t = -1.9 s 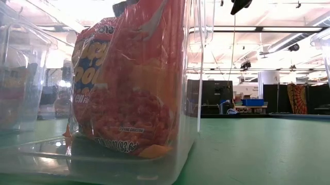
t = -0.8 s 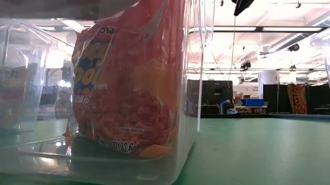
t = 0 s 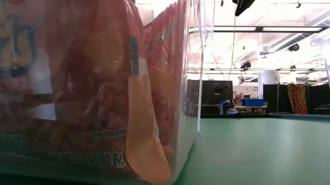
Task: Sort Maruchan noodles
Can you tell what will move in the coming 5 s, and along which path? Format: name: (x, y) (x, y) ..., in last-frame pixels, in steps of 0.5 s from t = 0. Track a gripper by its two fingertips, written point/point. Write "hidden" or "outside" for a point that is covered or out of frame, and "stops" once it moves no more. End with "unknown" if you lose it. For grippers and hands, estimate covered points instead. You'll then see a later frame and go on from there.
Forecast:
right gripper: (233, 2)/(236, 16) outside (235, 20)/(238, 29) (237, 54)/(242, 61) (240, 66)/(246, 72) (244, 78)/(252, 84) (248, 86)/(257, 92) (249, 88)/(258, 95) (251, 93)/(261, 99) stops

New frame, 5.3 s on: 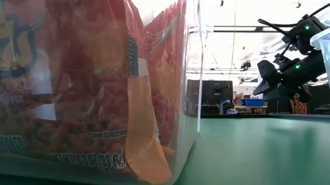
right gripper: (253, 94)/(262, 99) (252, 87)/(261, 93) (253, 72)/(260, 80) (253, 63)/(259, 73) stops

